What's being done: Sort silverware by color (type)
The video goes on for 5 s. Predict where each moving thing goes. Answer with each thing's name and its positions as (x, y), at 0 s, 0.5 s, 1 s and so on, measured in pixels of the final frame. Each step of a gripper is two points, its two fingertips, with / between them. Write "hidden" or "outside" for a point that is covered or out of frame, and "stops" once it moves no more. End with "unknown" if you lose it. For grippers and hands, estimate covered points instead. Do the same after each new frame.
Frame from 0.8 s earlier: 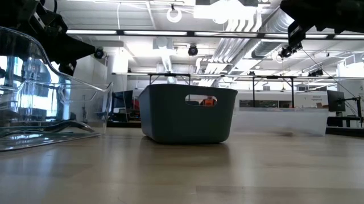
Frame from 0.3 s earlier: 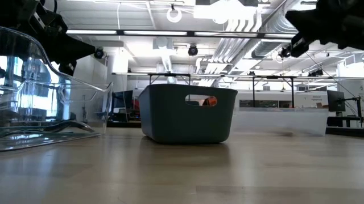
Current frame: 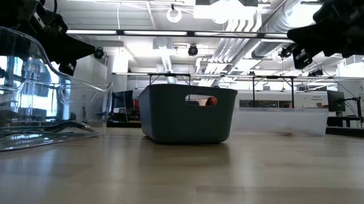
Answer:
robot's right gripper: (287, 35)/(287, 35) (287, 50)/(287, 50) stops

